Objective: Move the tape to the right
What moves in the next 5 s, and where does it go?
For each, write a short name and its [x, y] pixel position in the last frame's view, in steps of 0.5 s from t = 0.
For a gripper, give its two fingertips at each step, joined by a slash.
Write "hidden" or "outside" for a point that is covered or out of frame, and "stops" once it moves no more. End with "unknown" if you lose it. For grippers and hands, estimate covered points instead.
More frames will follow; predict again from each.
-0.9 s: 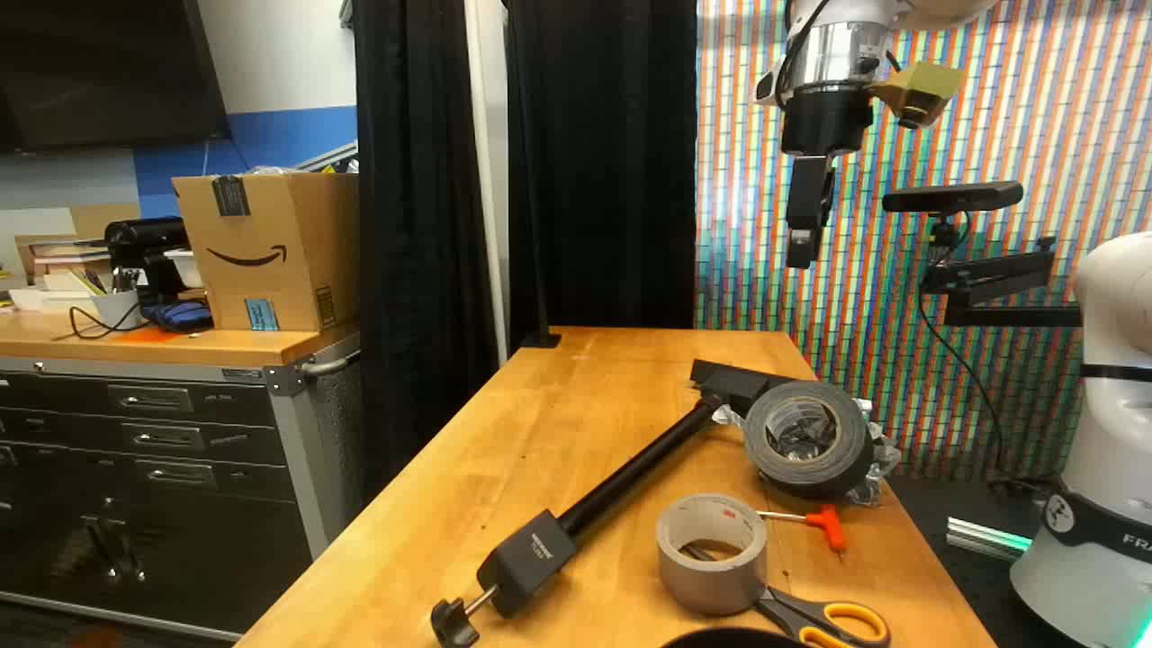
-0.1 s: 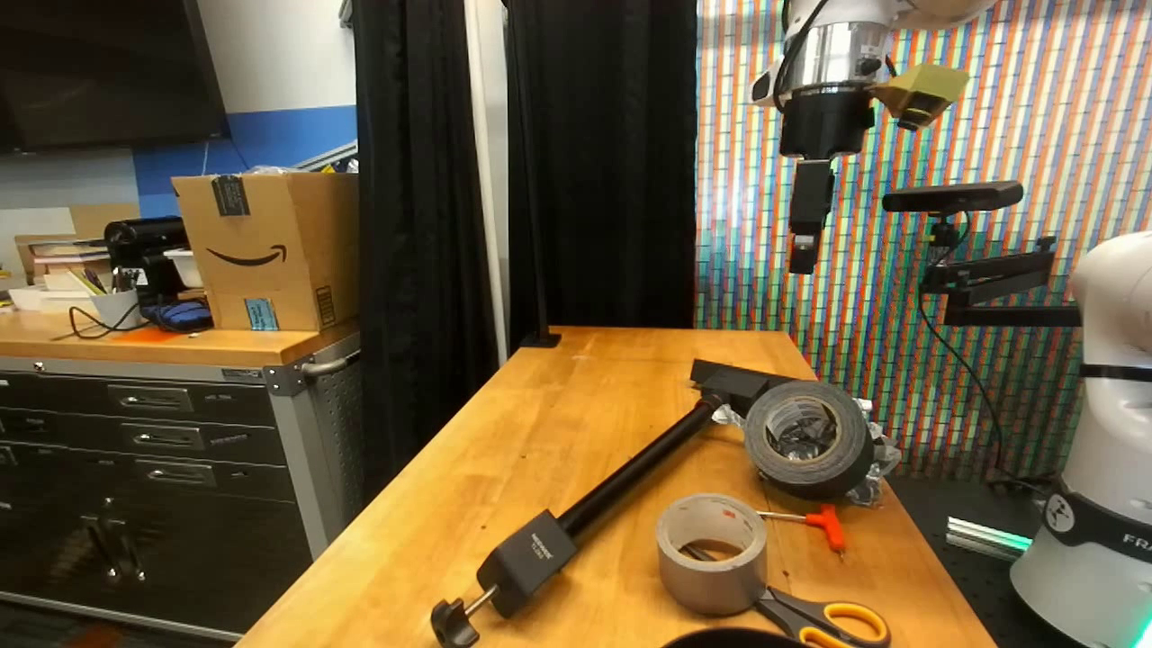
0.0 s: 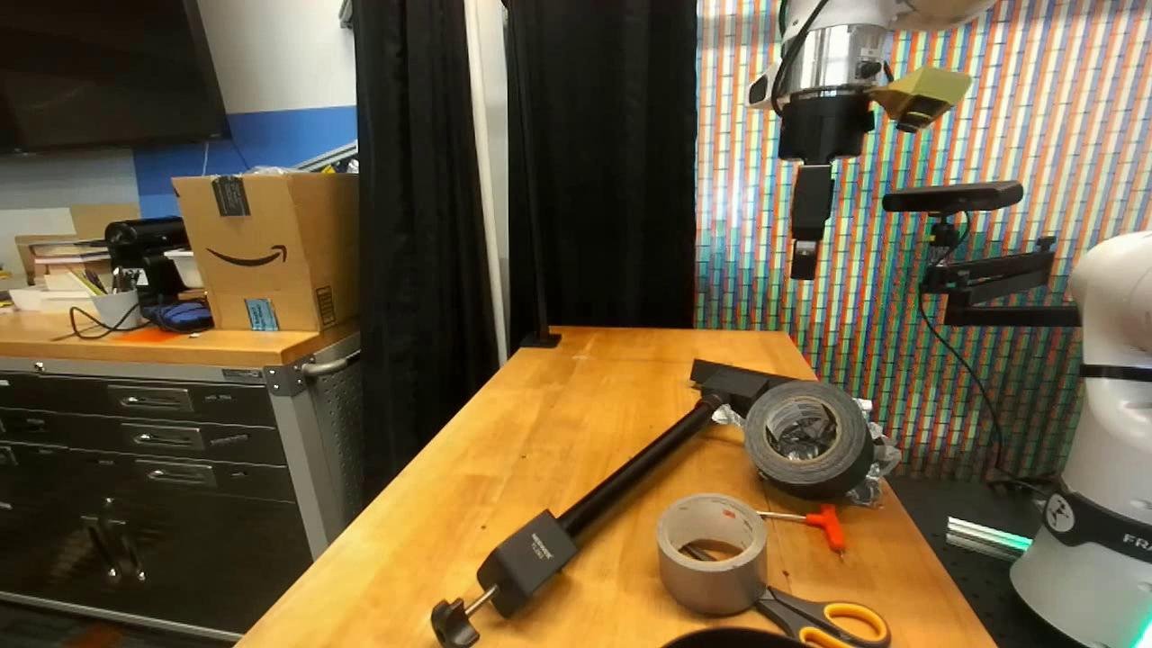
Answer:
gripper: [804, 267]/[801, 280] [796, 311]/[811, 339] [761, 344]/[781, 382] [712, 393]/[734, 442] [696, 434]/[722, 483] [700, 420]/[724, 455] [717, 432]/[747, 470] [731, 442]/[763, 483] [717, 446]/[744, 494] [701, 471]/[723, 524] [705, 499]/[720, 541]

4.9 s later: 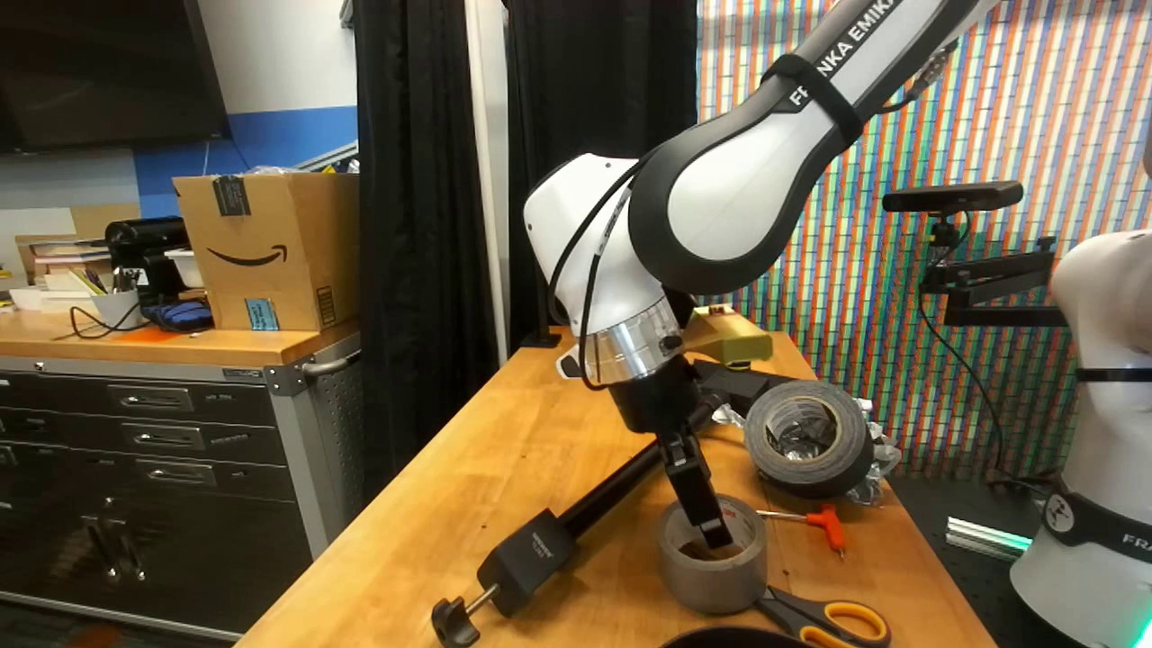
light gray duct tape roll: [711, 553] [712, 558] [704, 529] [674, 456] [644, 382] [615, 315] [608, 349] [608, 369] [608, 388] stops
gripper: [704, 495]/[721, 540] [708, 514]/[713, 529] [698, 492]/[701, 499] [655, 380]/[656, 385] [623, 309]/[623, 312] [622, 306]/[622, 309] [615, 337]/[615, 340] [611, 368]/[611, 371] [614, 380]/[613, 383] stops

